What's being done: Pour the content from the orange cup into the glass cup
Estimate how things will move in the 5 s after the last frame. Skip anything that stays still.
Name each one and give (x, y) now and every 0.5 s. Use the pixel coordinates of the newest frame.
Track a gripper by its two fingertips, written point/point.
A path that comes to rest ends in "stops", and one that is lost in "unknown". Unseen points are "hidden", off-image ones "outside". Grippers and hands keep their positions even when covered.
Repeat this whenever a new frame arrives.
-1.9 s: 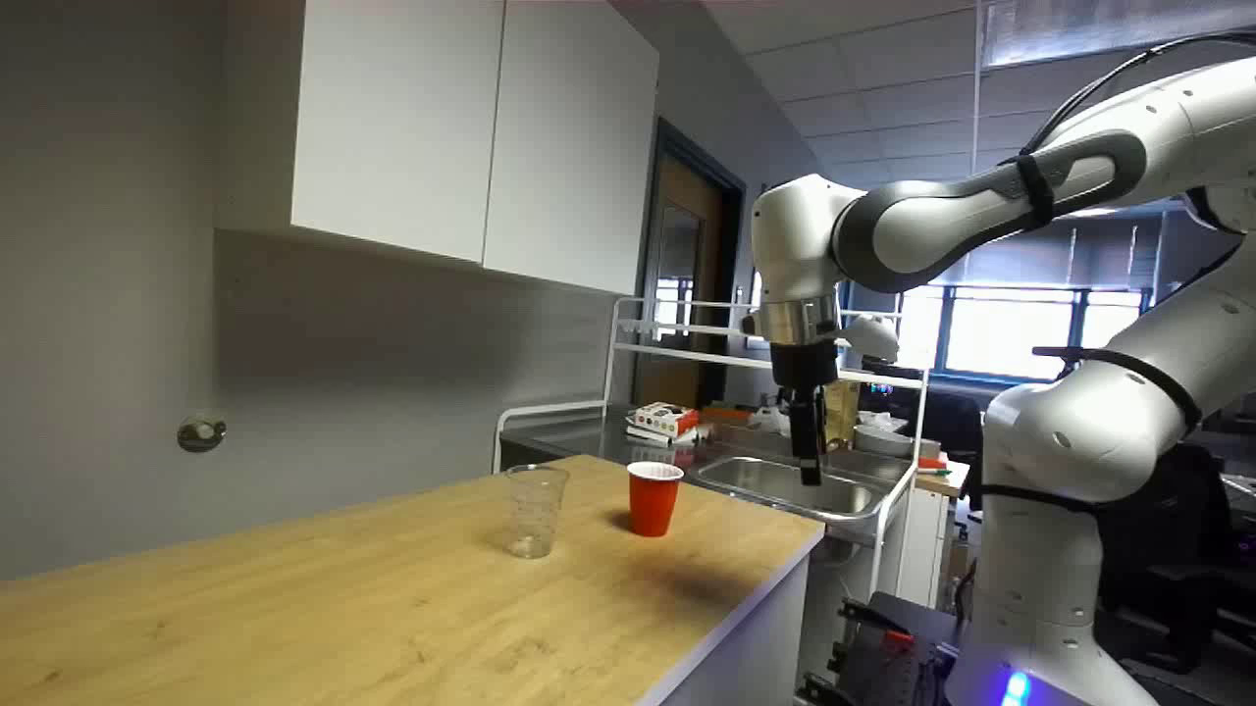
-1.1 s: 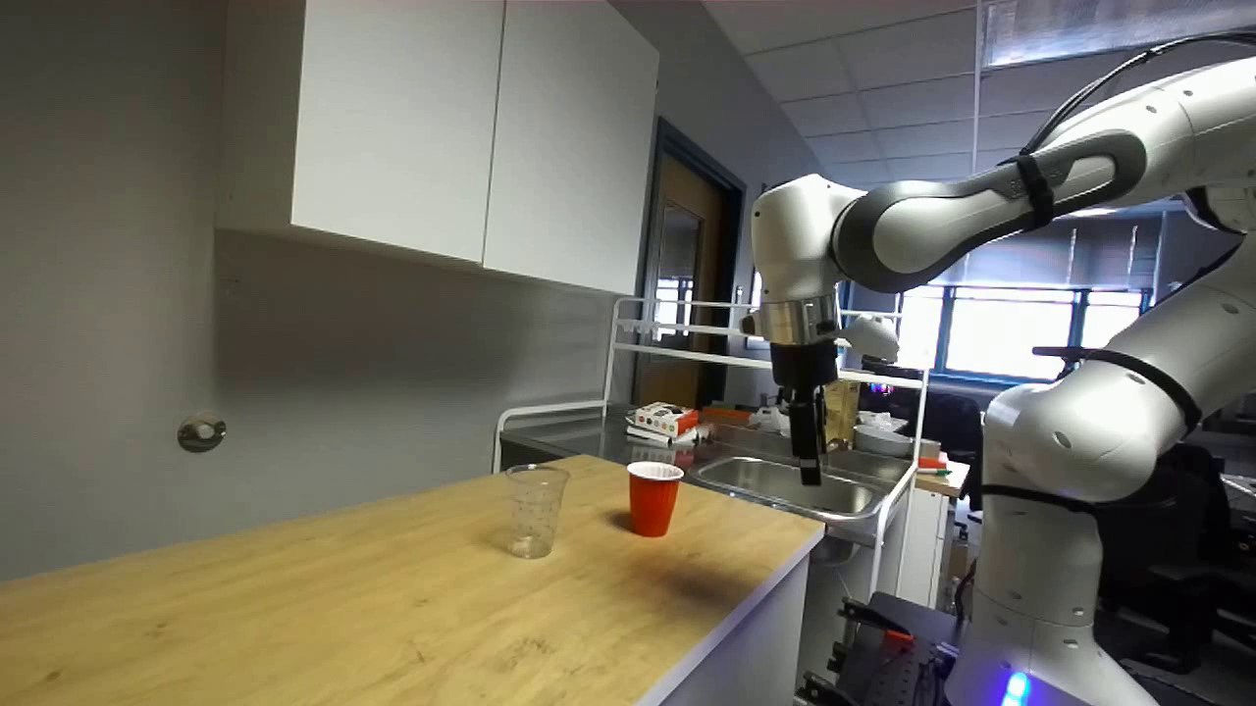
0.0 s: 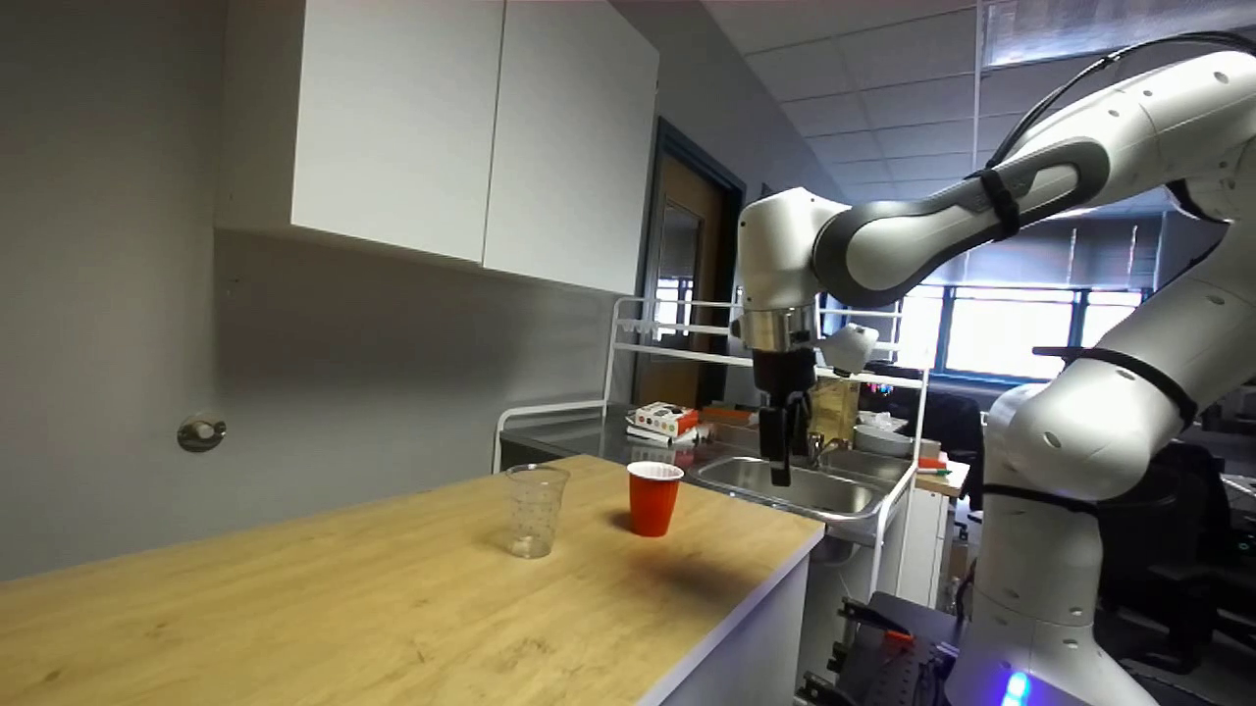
orange plastic cup: (653, 498) (653, 498) (653, 498) (653, 498) (653, 498) (652, 497) (648, 496) (647, 489) (647, 470) (627, 454) (606, 451)
gripper: (798, 453)/(781, 480) (758, 446)/(731, 468) (720, 435)/(687, 447) (699, 443)/(664, 450) (695, 464)/(660, 472) (687, 494)/(665, 499) (671, 496)/(670, 496) (667, 486)/(665, 487) (671, 460)/(670, 461) (653, 437)/(652, 438) (629, 436)/(628, 437)

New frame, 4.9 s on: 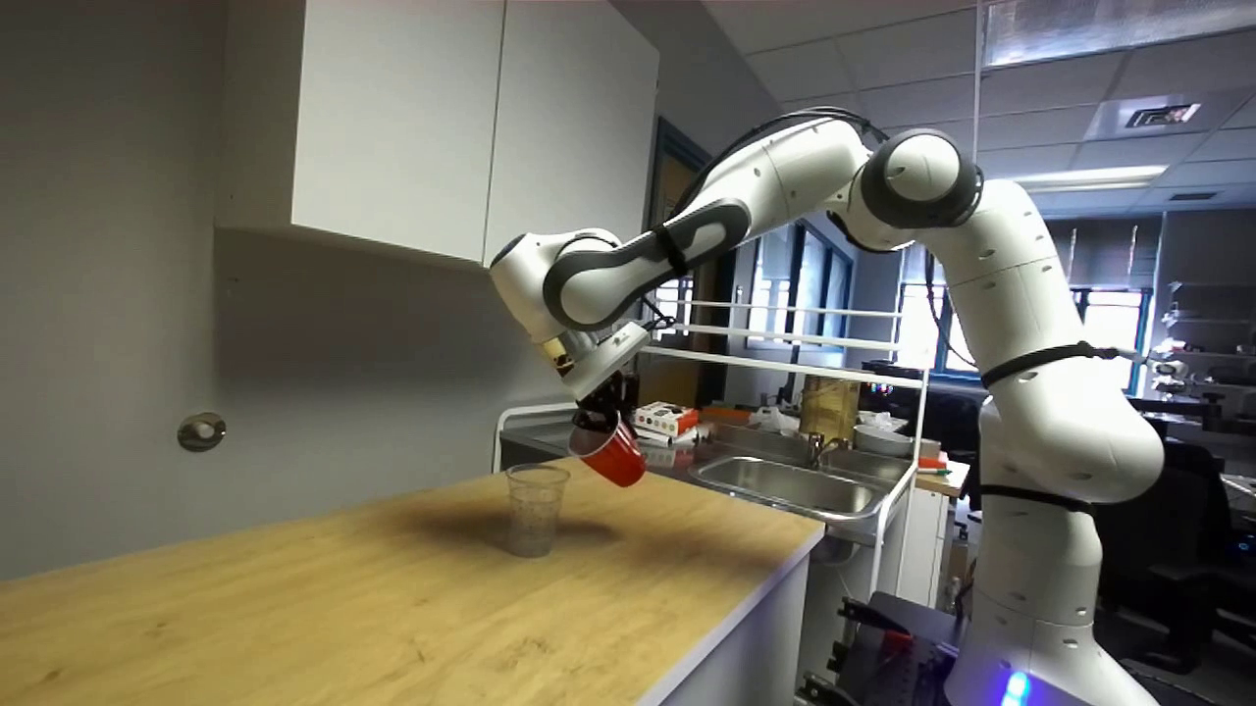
orange plastic cup: (608, 451) (592, 450) (585, 434) (583, 425) (581, 422) (578, 420) hidden (555, 418) stops
gripper: (632, 434)/(631, 435) (614, 433)/(612, 435) (606, 413)/(605, 415) (604, 404)/(603, 406) (597, 405)/(596, 406) (592, 392)/(591, 393) (589, 380)/(588, 381) (587, 374)/(587, 375) (590, 370)/(589, 371) stops

